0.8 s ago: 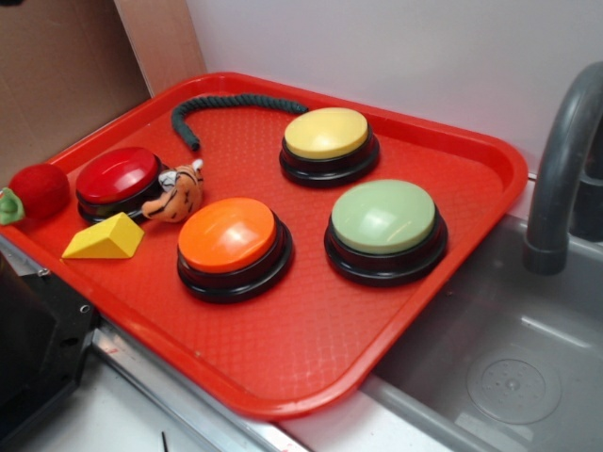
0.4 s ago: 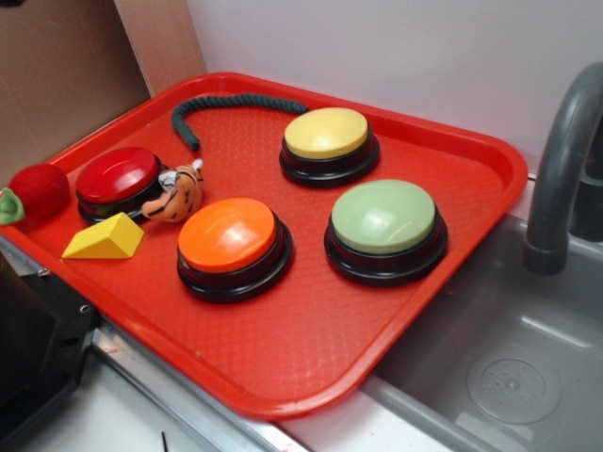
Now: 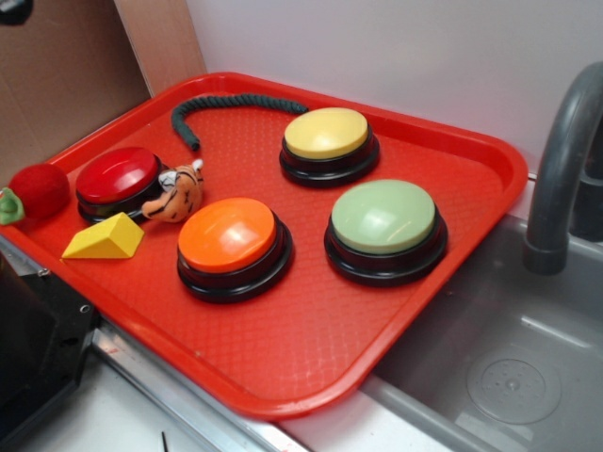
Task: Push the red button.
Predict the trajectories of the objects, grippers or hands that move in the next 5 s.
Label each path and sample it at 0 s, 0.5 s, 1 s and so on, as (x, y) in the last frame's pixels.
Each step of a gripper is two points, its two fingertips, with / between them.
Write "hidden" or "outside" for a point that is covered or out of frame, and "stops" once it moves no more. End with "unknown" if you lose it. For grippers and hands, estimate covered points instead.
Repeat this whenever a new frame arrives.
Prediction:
robot's right gripper: outside/(17, 17) outside/(25, 96) (12, 134)/(70, 144) (74, 125)/(128, 136) (74, 125)/(128, 136) (90, 148)/(142, 162) (90, 157)/(142, 175) (77, 120)/(131, 137) (75, 84)/(132, 94) (84, 85)/(139, 89) (87, 86)/(142, 91)

